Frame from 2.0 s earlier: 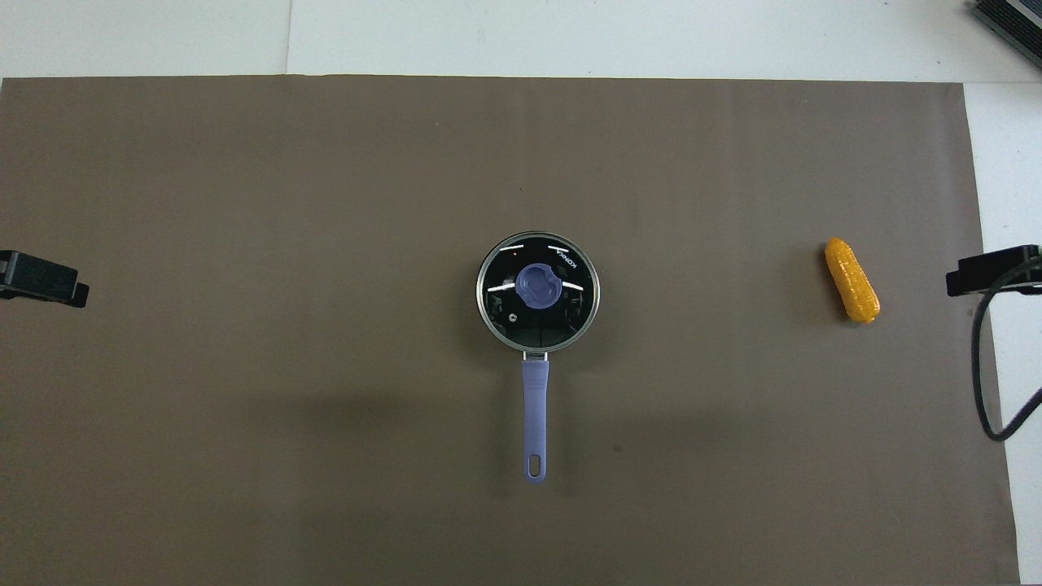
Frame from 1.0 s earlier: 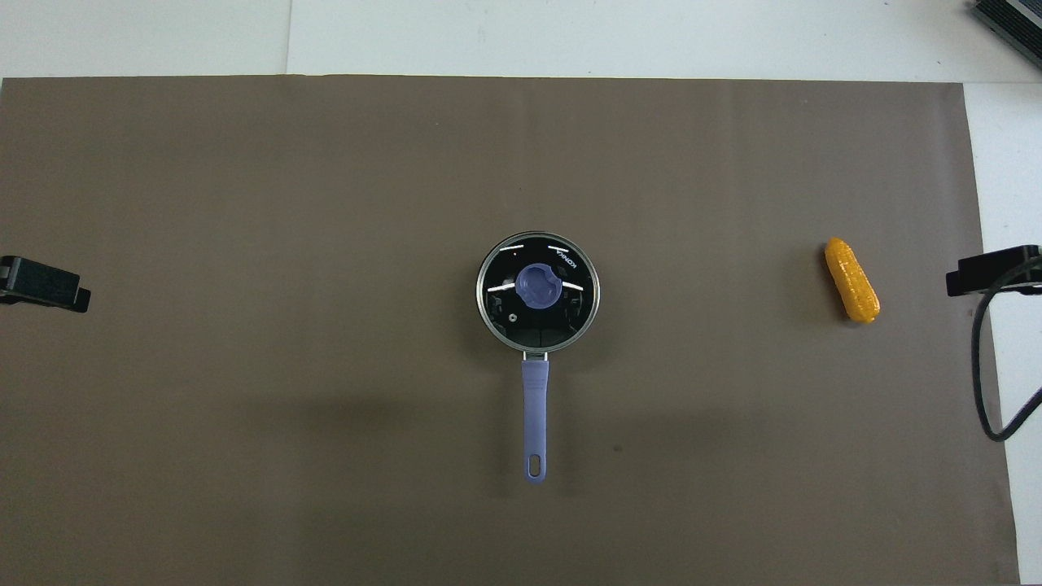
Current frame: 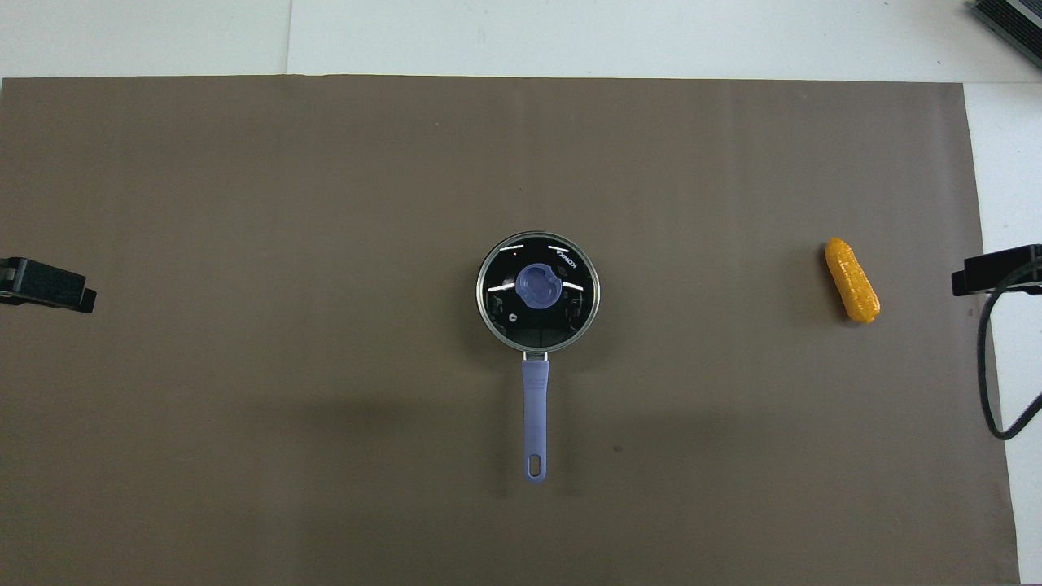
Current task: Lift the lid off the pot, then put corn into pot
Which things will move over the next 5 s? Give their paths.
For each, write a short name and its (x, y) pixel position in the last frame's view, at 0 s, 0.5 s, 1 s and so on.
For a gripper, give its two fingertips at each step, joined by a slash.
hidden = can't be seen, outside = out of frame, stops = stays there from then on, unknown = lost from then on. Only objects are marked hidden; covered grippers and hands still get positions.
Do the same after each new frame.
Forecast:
yellow corn cob: (852, 280) (852, 280) (852, 280) (852, 280) (852, 280) (852, 280) (854, 277) (859, 271) (870, 245) (884, 223) (887, 218)
robot's left gripper: (79, 299)/outside (88, 300)/outside (183, 306)/(90, 294) (285, 304)/(196, 294) (368, 290)/(284, 287) (437, 291)/(360, 296) (512, 274)/(443, 284) (548, 266)/(483, 280) (561, 269)/(499, 284) stops
robot's right gripper: outside/(964, 284) outside/(963, 269) (956, 265)/(880, 264) (904, 239)/(842, 247) (878, 260)/(824, 273) (875, 273)/(822, 287) (860, 280)/(835, 286) (866, 276)/(845, 280) (881, 249)/(857, 250) (897, 221)/(871, 221) (898, 220)/(873, 220)

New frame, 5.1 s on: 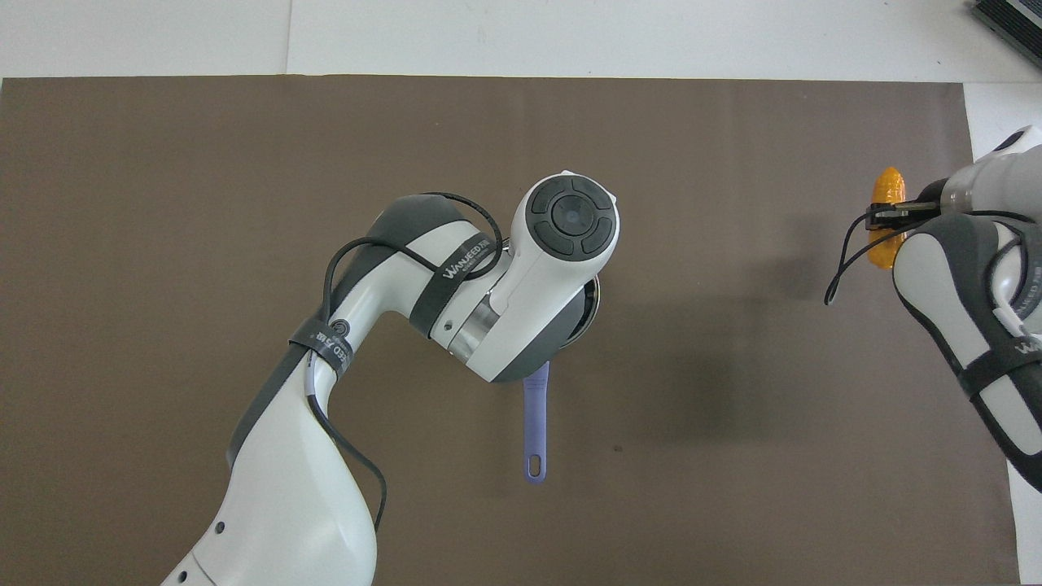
glass lid with blue knob: (537, 291) (537, 291) (537, 291) (537, 291) (537, 291) (536, 291) (528, 290) (495, 280) (401, 253) (291, 244) (221, 267)
yellow corn cob: (887, 218) (887, 218) (887, 218) (887, 218) (887, 218) (881, 217) (892, 220) (794, 224) (715, 230) (617, 249) (544, 272)
robot's left gripper: (559, 271)/(503, 288) (560, 277)/(505, 289) (558, 282)/(503, 289) (555, 283)/(504, 291) (555, 283)/(506, 290) (551, 284)/(509, 290) (542, 289)/(497, 293) (510, 269)/(464, 274) (415, 238)/(366, 240) (298, 226)/(249, 223) (220, 256)/(174, 250)
robot's right gripper: (897, 220)/(872, 220) (897, 220)/(872, 220) (897, 220)/(872, 220) (897, 220)/(872, 220) (897, 220)/(872, 220) (892, 219)/(866, 220) (903, 225)/(876, 225) (799, 224)/(774, 233) (730, 234)/(703, 239) (618, 251)/(591, 254) (554, 264)/(529, 268)

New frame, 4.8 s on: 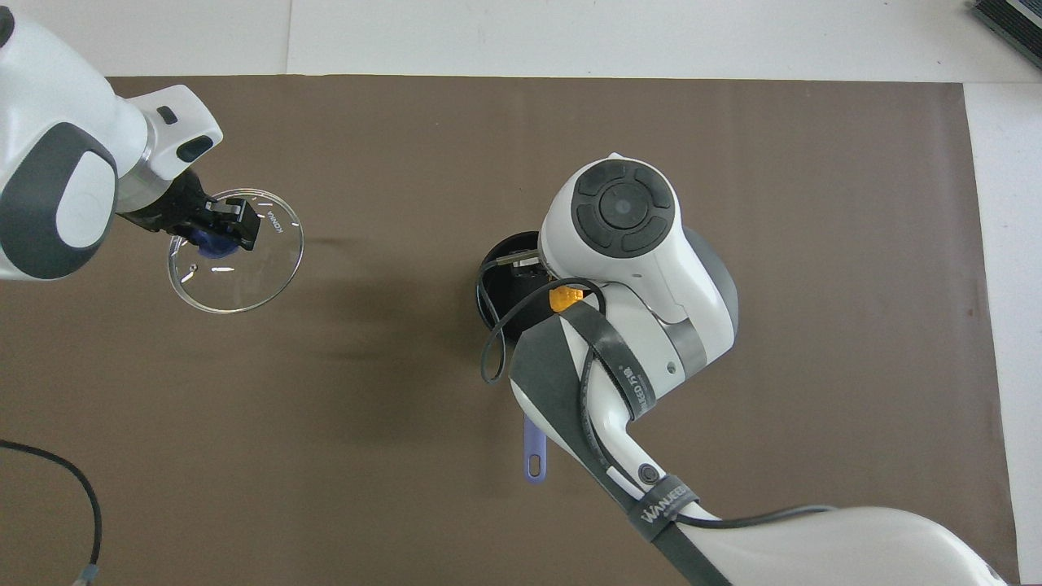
glass lid with blue knob: (236, 251) (213, 282) (217, 300) (216, 312) stops
yellow corn cob: (563, 264) (532, 279) (530, 288) (528, 295) stops
robot's left gripper: (245, 239)/(197, 235) (215, 275)/(171, 268) (216, 294)/(175, 285) (216, 308)/(178, 299) (213, 310)/(156, 297) (194, 282)/(132, 272) (165, 258)/(95, 251) (137, 232)/(59, 230) (100, 225)/(14, 226) (83, 230)/outside (70, 245)/outside
robot's right gripper: (577, 260)/(550, 264) (542, 267)/(517, 271) (547, 283)/(523, 286) (548, 291)/(525, 294) (546, 292)/(523, 296) (548, 296)/(525, 300) (562, 287)/(506, 298) (600, 250)/(537, 266) (711, 205)/(641, 219) (826, 216)/(743, 222) (927, 239)/(838, 246)

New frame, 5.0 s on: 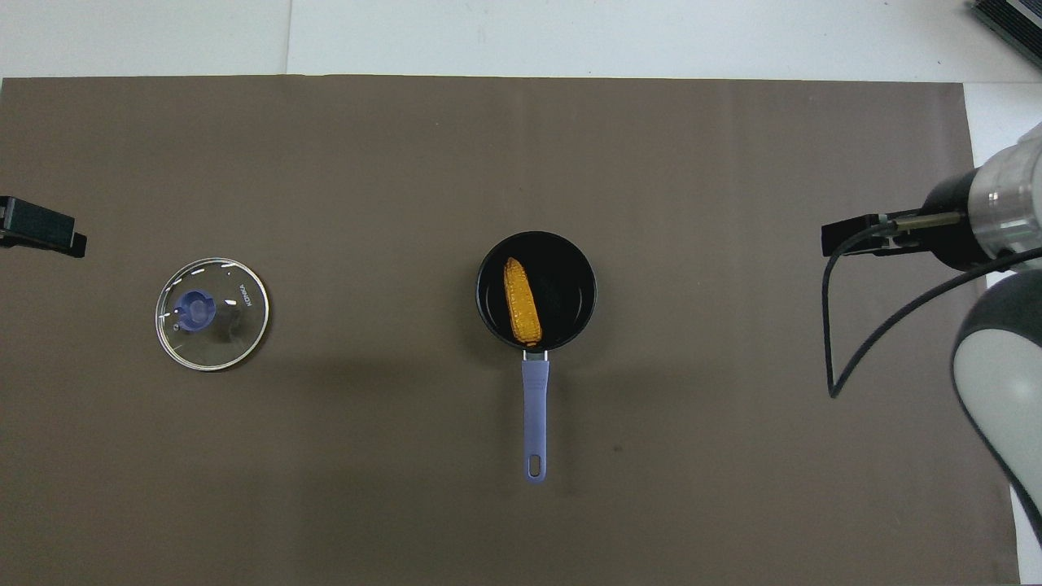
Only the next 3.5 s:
robot's left gripper: (70, 244)/outside (73, 268)/outside (68, 275)/outside stops
robot's right gripper: (924, 239)/(835, 245) (1022, 247)/(934, 255) (1040, 267)/(952, 271) (1035, 266)/(947, 272) outside/(953, 271) stops

